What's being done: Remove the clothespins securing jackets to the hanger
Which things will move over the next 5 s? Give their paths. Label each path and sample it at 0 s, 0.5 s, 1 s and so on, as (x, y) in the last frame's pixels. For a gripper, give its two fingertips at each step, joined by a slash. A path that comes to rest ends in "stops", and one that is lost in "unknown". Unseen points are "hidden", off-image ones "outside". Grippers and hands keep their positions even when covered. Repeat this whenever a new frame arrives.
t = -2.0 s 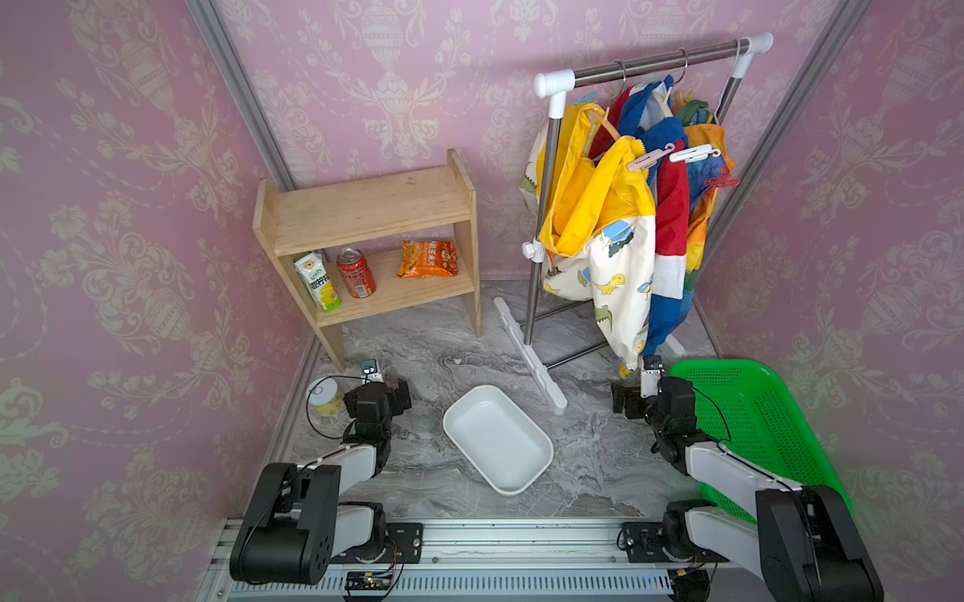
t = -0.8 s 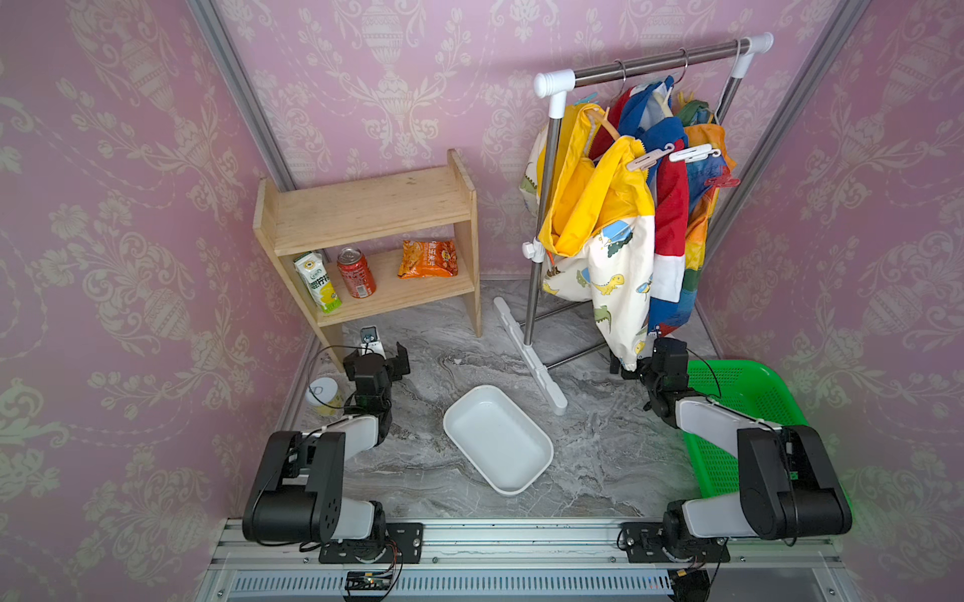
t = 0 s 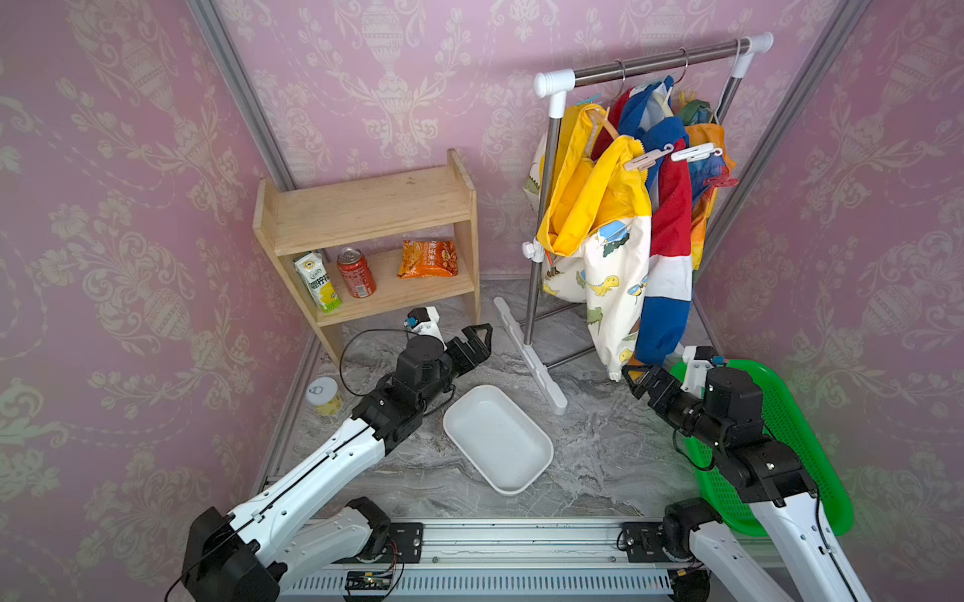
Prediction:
yellow and cream jacket: (597, 230) (597, 226) (598, 228) (598, 229) (597, 228) (597, 227) (607, 230) (634, 242) (637, 247) (659, 259) (674, 290)
wooden hanger: (605, 129) (605, 129) (607, 129) (607, 129) (608, 128) (608, 127) (619, 126) (653, 132) (655, 138) (694, 146) (701, 179)
pink clothespin: (648, 158) (648, 158) (649, 158) (649, 158) (650, 156) (652, 154) (665, 155) (705, 167) (706, 171) (757, 187) (759, 219)
teal clothespin: (589, 99) (589, 99) hidden hidden hidden hidden hidden hidden hidden (655, 110) (665, 150)
robot's left gripper: (461, 345)/(489, 328) (493, 337)/(516, 322) (484, 311)/(512, 301) (472, 303)/(506, 298) (472, 303)/(506, 299) (472, 301)/(505, 297) (475, 302)/(508, 298) (471, 285)/(507, 282) (474, 285)/(509, 283) (508, 268)/(542, 274) (552, 305)/(585, 321)
robot's right gripper: (622, 366)/(646, 385) (578, 353)/(601, 367) (615, 297)/(642, 300) (628, 223)/(667, 213) (631, 184)/(669, 178) (632, 184)/(637, 183) (642, 181)/(647, 180) (687, 202)/(693, 200) (669, 197)/(675, 196) (726, 220)/(733, 218) (735, 246)/(742, 245)

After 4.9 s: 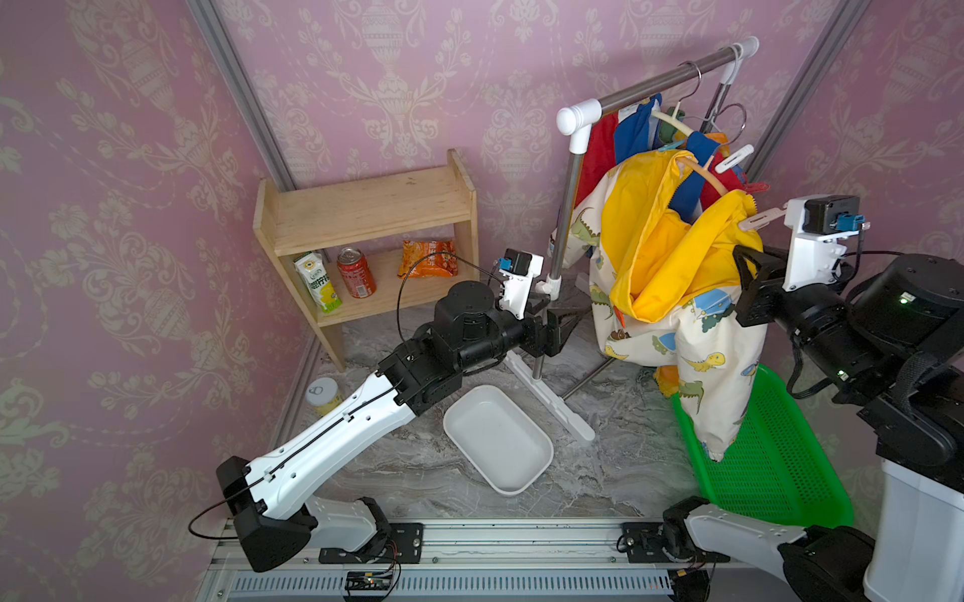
yellow and cream jacket: (675, 289) (673, 296) (679, 307) (672, 304) (669, 336) (659, 362) (629, 357) (603, 346) (580, 340) (556, 336) (532, 331)
wooden hanger: (703, 178) (691, 187) (697, 200) (693, 199) (673, 236) (651, 269) (611, 272) (578, 267) (563, 270) (552, 277) (541, 283)
pink clothespin: (762, 218) (744, 221) (753, 238) (744, 236) (736, 268) (714, 293) (666, 293) (628, 288) (605, 296) (585, 312) (566, 327)
teal clothespin: (667, 147) (658, 158) (663, 172) (660, 170) (638, 210) (616, 245) (585, 247) (555, 237) (544, 235) stops
metal clothes rack: (625, 235) (625, 235) (622, 233) (621, 224) (613, 219) (608, 215) stops
robot's left gripper: (550, 299)/(583, 314) (583, 341)/(612, 355) (563, 327)/(593, 341) (558, 315)/(586, 326) (542, 298)/(569, 307) (531, 283)/(556, 290) (517, 256)/(541, 251) (569, 287)/(593, 269) (576, 272)/(591, 258) (584, 256)/(585, 253) (565, 290)/(566, 289)
robot's right gripper: (737, 247)/(745, 246) (724, 248)/(731, 247) (732, 266)/(739, 265) (725, 262)/(732, 261) (697, 301)/(703, 299) (693, 322)/(698, 320) (660, 317)/(665, 315) (617, 308)/(622, 305) (603, 308)/(608, 306) (586, 316)/(592, 313) (649, 295)/(688, 274)

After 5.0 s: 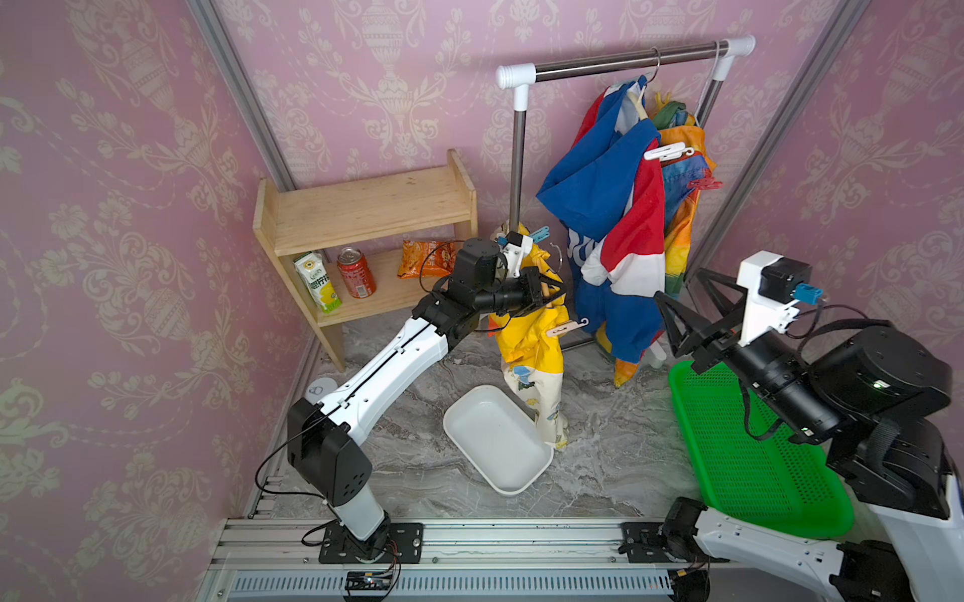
pink clothespin: (566, 327) (562, 333) (559, 335) (560, 331) (559, 334) (559, 334) (561, 332) (571, 324) (545, 394) (516, 433) (506, 446)
robot's right gripper: (649, 295)/(688, 274) (586, 324)/(602, 313) (588, 347)/(587, 344) (570, 349)/(568, 348) (561, 335)/(562, 336) (561, 331)/(562, 332) (563, 331)/(564, 331) (577, 322)/(579, 321) (552, 385)/(554, 382) (510, 441)/(513, 437) (493, 436)/(508, 418)

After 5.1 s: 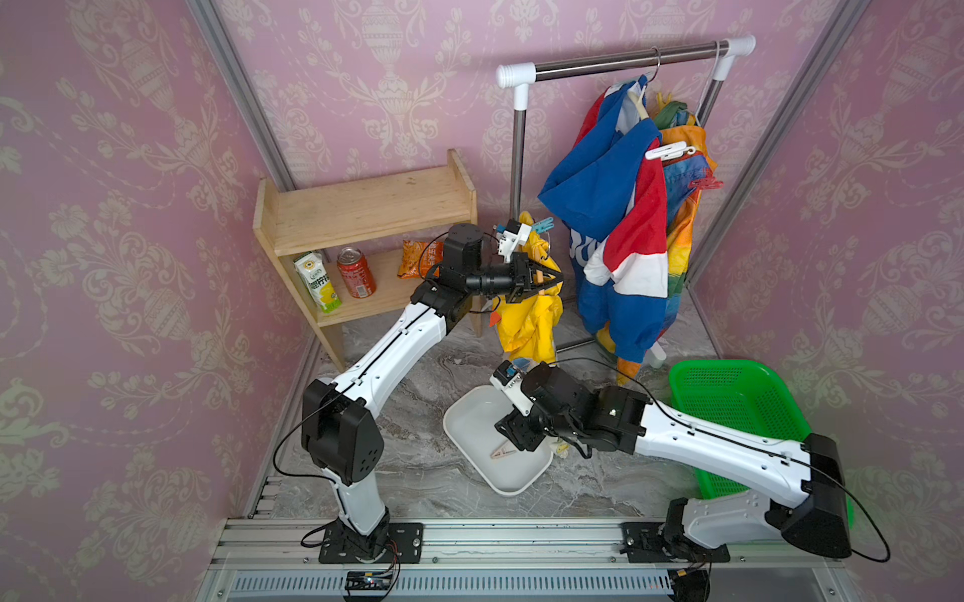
yellow and cream jacket: (529, 324) (526, 337) (527, 346) (527, 348) (525, 349) (523, 350) (525, 352) (526, 350) (527, 335) (527, 328) (527, 325)
wooden hanger: (538, 272) (533, 290) (536, 307) (536, 310) (535, 311) (532, 313) (534, 315) (533, 311) (532, 285) (532, 277) (533, 275)
teal clothespin: (541, 226) (541, 242) (550, 255) (551, 260) (550, 262) (547, 261) (552, 263) (584, 255) (576, 330) (549, 403) (520, 471)
robot's left gripper: (561, 278)/(562, 277) (557, 299)/(558, 298) (561, 320)/(562, 320) (561, 325)/(562, 324) (560, 327)/(561, 327) (559, 328)/(560, 327) (558, 328)/(559, 328) (560, 328)/(561, 328) (557, 292)/(558, 291) (557, 279)/(558, 278) (557, 279)/(558, 278)
robot's right gripper: (494, 426)/(511, 407) (605, 286)/(628, 286) (567, 261)/(578, 273) (558, 253)/(565, 263) (555, 257)/(558, 262) (554, 255)/(555, 257) (557, 258)/(558, 259) (604, 243)/(605, 244) (586, 320)/(587, 319) (508, 425)/(510, 424) (507, 430)/(527, 412)

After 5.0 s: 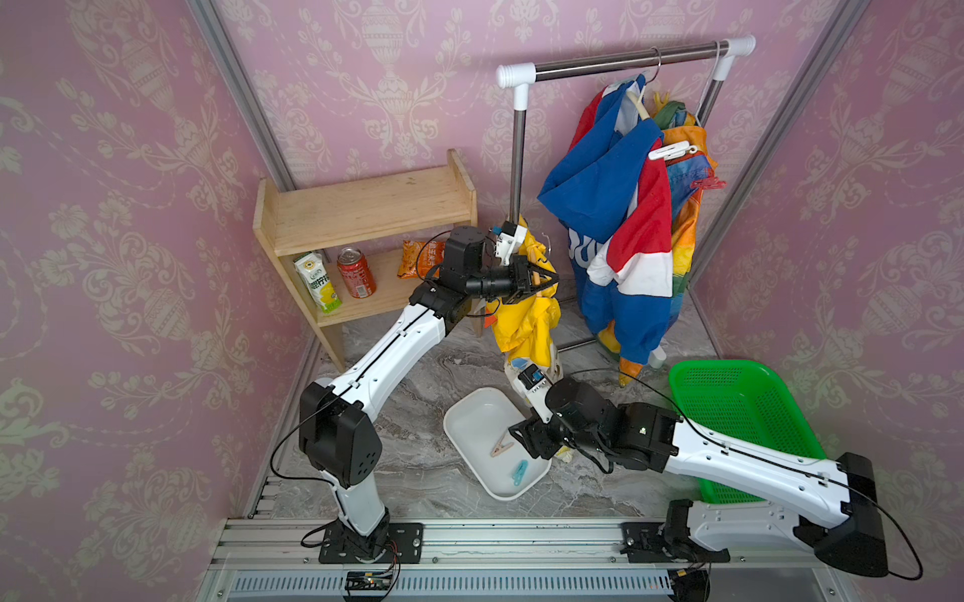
yellow and cream jacket: (527, 325) (524, 339) (520, 354) (522, 360) (525, 359) (544, 343) (568, 324) (576, 315) (573, 313) (571, 313) (567, 307)
wooden hanger: (533, 275) (531, 294) (529, 312) (532, 316) (537, 317) (562, 309) (592, 298) (604, 293) stops
pink clothespin: (503, 444) (500, 449) (498, 454) (489, 465) stops
teal clothespin: (520, 471) (517, 481) (514, 492) (494, 508) stops
white tray: (497, 444) (496, 448) (494, 452) (484, 461) stops
robot's left gripper: (557, 279)/(558, 278) (557, 293)/(558, 292) (549, 324)/(550, 323) (551, 324)/(551, 323) (554, 324)/(554, 323) (563, 314)/(563, 313) (557, 304)/(560, 302) (554, 349)/(566, 354) (584, 325)/(609, 342) (602, 323)/(622, 336) (611, 328)/(612, 329)
robot's right gripper: (507, 430)/(527, 412) (570, 338)/(598, 324) (564, 297)/(596, 289) (543, 306)/(582, 292) (548, 282)/(560, 279) (579, 246)/(580, 246) (605, 210)/(606, 210) stops

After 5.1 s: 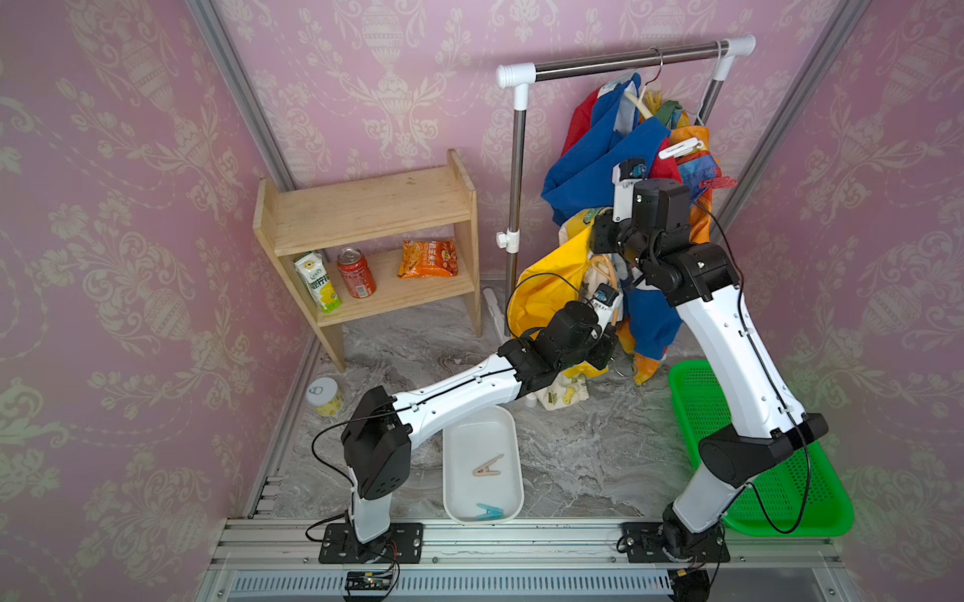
yellow and cream jacket: (566, 306) (578, 301) (590, 306) (592, 320) (592, 303) (647, 266) (690, 285) (733, 305) (773, 317) (814, 327) (786, 384)
wooden hanger: (605, 298) (608, 288) (616, 296) (608, 279) (562, 215) (507, 181) (514, 169) (521, 157) (533, 178) (546, 207) (551, 209)
robot's left gripper: (612, 330)/(614, 331) (615, 327)/(616, 329) (627, 341)/(628, 342) (618, 310)/(619, 311) (589, 233)/(589, 234) (507, 227)/(507, 230) (523, 219)/(523, 221) (502, 148)/(500, 150) (520, 158)/(518, 159) (537, 190)/(536, 190) (542, 193)/(541, 193)
robot's right gripper: (601, 214)/(602, 213) (621, 180)/(621, 180) (629, 176)/(629, 176) (611, 212)/(612, 212) (637, 209)/(638, 209) (793, 195)/(794, 195) (852, 186)/(854, 186) (872, 191)/(874, 191) (894, 172)/(896, 172) outside (924, 216)/(925, 216)

